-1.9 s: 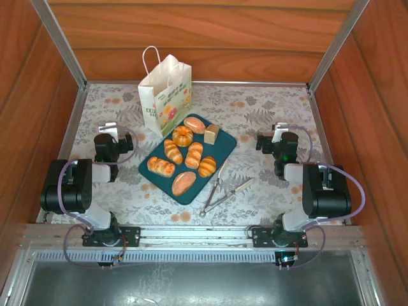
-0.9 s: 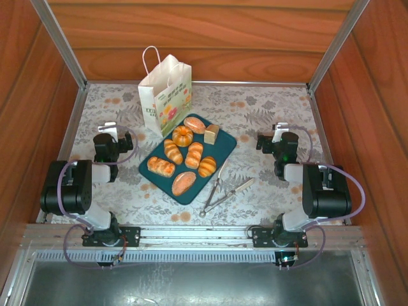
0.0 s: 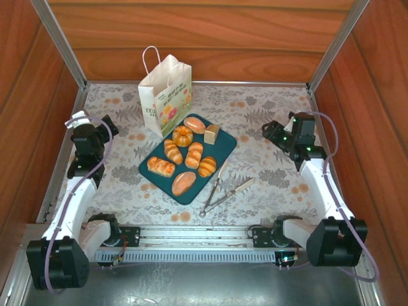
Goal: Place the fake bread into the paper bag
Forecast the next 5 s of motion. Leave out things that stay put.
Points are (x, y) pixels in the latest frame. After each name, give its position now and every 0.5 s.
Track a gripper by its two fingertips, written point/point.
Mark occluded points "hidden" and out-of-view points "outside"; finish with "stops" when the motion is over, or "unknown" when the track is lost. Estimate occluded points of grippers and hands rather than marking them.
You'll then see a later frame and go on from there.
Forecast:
robot's left gripper: (85, 128)/(107, 116) (97, 135)/(119, 124) (104, 131)/(126, 121) (114, 140)/(135, 131) (120, 144)/(141, 135) (121, 143)/(142, 134) (123, 149)/(143, 139) stops
robot's right gripper: (262, 127)/(274, 135) (231, 162)/(245, 174) (220, 160)/(238, 175) (217, 164)/(236, 176) (217, 181)/(239, 193) (216, 182)/(236, 195) (212, 179)/(233, 191) (212, 182)/(232, 195) (211, 189)/(231, 203) (211, 190)/(228, 202) (211, 191)/(226, 201)

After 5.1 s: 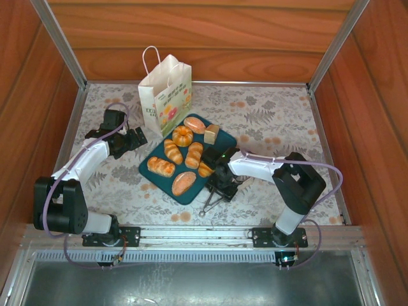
metal serving tongs: (223, 189) (232, 190) (252, 175) (253, 165) (254, 155) (253, 145) (249, 138) (251, 138) (252, 138) stops
teal tray: (187, 159) (187, 159) (187, 159) (187, 159) (187, 159) (187, 159) (187, 159) (187, 159) (187, 159) (189, 158) (199, 151)
square toast bread: (212, 134) (212, 134) (212, 134) (212, 134) (212, 134) (212, 134) (212, 134) (212, 134) (212, 134) (213, 133) (223, 128)
oval sesame bread: (184, 183) (184, 183) (184, 183) (184, 183) (184, 183) (184, 183) (184, 183) (184, 183) (184, 183) (185, 181) (192, 173)
long glazed bread: (161, 167) (161, 167) (161, 167) (161, 167) (161, 167) (161, 167) (161, 167) (161, 167) (161, 167) (162, 165) (171, 156)
small oval sesame bread: (194, 125) (194, 125) (194, 125) (194, 125) (194, 125) (194, 125) (194, 125) (194, 125) (194, 125) (196, 124) (207, 118)
pumpkin-shaped bun: (182, 136) (182, 136) (182, 136) (182, 136) (182, 136) (182, 136) (182, 136) (182, 136) (182, 136) (184, 134) (194, 128)
tapered croissant: (173, 152) (173, 152) (173, 152) (173, 152) (173, 152) (173, 152) (173, 152) (173, 152) (173, 152) (174, 150) (183, 143)
long striped bread roll: (194, 155) (194, 155) (194, 155) (194, 155) (194, 155) (194, 155) (194, 155) (194, 155) (194, 155) (195, 154) (204, 148)
round striped bun: (207, 166) (207, 166) (207, 166) (207, 166) (207, 166) (207, 166) (207, 166) (207, 166) (207, 166) (208, 165) (216, 159)
robot's left gripper: (126, 149)/(146, 139) (127, 150)/(146, 140) (127, 149)/(146, 139) (127, 149)/(146, 139) (127, 149)/(146, 139) (126, 142)/(145, 131) (123, 138)/(142, 126) (129, 159)/(129, 159) (136, 173)/(136, 173) (142, 180)/(142, 180) (161, 173)/(161, 173)
robot's right gripper: (212, 192)/(225, 200) (225, 192)/(236, 200) (244, 177)/(256, 182) (242, 173)/(258, 178) (246, 174)/(256, 178) (246, 147)/(257, 152) (244, 144)/(256, 149) (246, 145)/(258, 151) (248, 145)/(260, 151) (246, 142)/(258, 147) (248, 141)/(261, 147)

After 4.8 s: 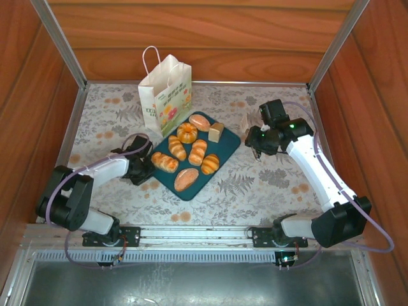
metal serving tongs: (251, 135) (257, 135) (260, 134) (260, 132) (256, 129) (249, 112) (247, 109) (243, 112) (239, 115) (238, 117) (241, 115)
teal tray: (192, 156) (208, 143) (211, 141) stops
square toast bread: (216, 132) (233, 122) (235, 121) (237, 120) (237, 120) (237, 120) (237, 120) (237, 120) (237, 120) (237, 120) (239, 113)
oval sesame bread: (186, 179) (201, 164) (204, 163) stops
long glazed bread: (164, 163) (182, 147) (184, 146) stops
small oval sesame bread: (200, 122) (218, 112) (220, 111) stops
pumpkin-shaped bun: (187, 133) (205, 121) (207, 120) stops
tapered croissant: (177, 148) (194, 135) (197, 133) stops
long striped bread roll: (198, 152) (214, 140) (217, 139) stops
round striped bun: (210, 164) (225, 152) (228, 150) stops
robot's left gripper: (150, 176)/(150, 176) (177, 169)/(177, 169) (184, 169)/(184, 169) (149, 130)/(161, 124) (114, 86)/(135, 74) (121, 80)/(142, 73) (133, 71)/(151, 68) (138, 64)/(148, 61) (143, 61)/(143, 61) stops
robot's right gripper: (247, 142)/(259, 147) (253, 140)/(265, 146) (257, 139)/(269, 145) (255, 137)/(267, 144) (251, 133)/(263, 140) (245, 116)/(257, 123) (243, 114)/(255, 121) (240, 118)/(253, 124) (235, 119)/(248, 125) (234, 124)/(246, 128) (235, 127)/(242, 129)

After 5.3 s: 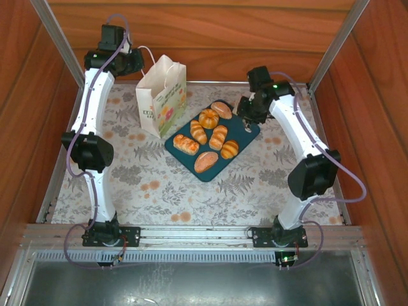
metal serving tongs: (244, 113) (221, 66) (202, 64) (186, 63) (180, 68) (181, 67) (195, 94) (209, 121) (223, 149) (216, 153) (210, 158)
square toast bread: (242, 107) (214, 48) (194, 45) (178, 42) hidden hidden hidden hidden hidden hidden hidden
robot's left gripper: (142, 62)/(142, 62) (141, 64)/(141, 64) (140, 64)/(140, 64) (141, 64)/(141, 64) (141, 64)/(141, 64) (138, 64)/(138, 64) (136, 66)/(136, 66) stops
robot's right gripper: (239, 117)/(246, 120) (216, 75)/(223, 78) (194, 67)/(201, 70) (181, 73)/(187, 75) (175, 78)/(185, 81) (177, 76)/(187, 79) (206, 65)/(216, 70) (224, 116)/(235, 120) (218, 156)/(229, 162) (206, 159)/(217, 167) (202, 163)/(212, 171)

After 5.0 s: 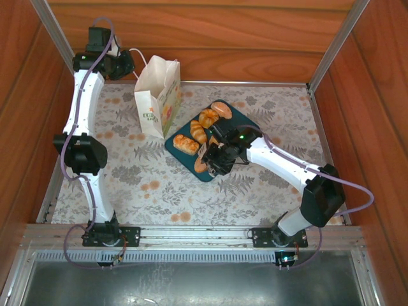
metal serving tongs: (210, 158) (208, 158) (209, 141) (212, 120) (214, 94) (211, 54) (192, 49) (174, 60) (175, 64) (193, 60) (220, 79)
oval sesame bread: (205, 162) (203, 161) (203, 142) (203, 118) (203, 88) (198, 43) (179, 39) (159, 56) (157, 89) hidden hidden
robot's right gripper: (202, 163)/(213, 171) (200, 162)/(210, 169) (203, 162)/(210, 166) (209, 156)/(214, 160) (212, 99)/(217, 104) (203, 55)/(209, 60) (184, 55)/(191, 58) (170, 69)/(178, 71) (168, 76)/(179, 78) (190, 58)/(200, 63) (217, 95)/(227, 99)

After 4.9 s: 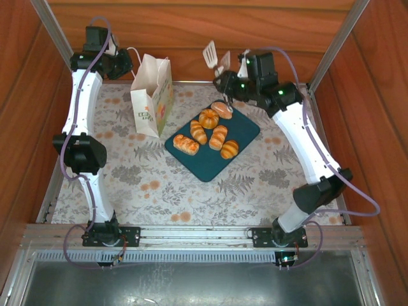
metal serving tongs: (222, 74) (213, 100) (205, 125) (198, 146) (198, 147) (198, 148) (198, 147) (196, 139) (187, 109) (173, 72) (165, 61)
long glazed bread: (186, 145) (186, 145) (186, 145) (186, 145) (186, 145) (186, 144) (186, 141) (183, 131) (169, 92) (152, 44) (150, 33)
robot's right gripper: (215, 81)/(225, 86) (210, 133)/(221, 134) (198, 151)/(207, 146) (200, 153)/(208, 147) (200, 156)/(208, 149) (200, 156)/(209, 149) (201, 157)/(206, 152) (200, 149)/(206, 145) (189, 119)/(195, 116) (169, 75)/(176, 73) (159, 72)/(168, 71)

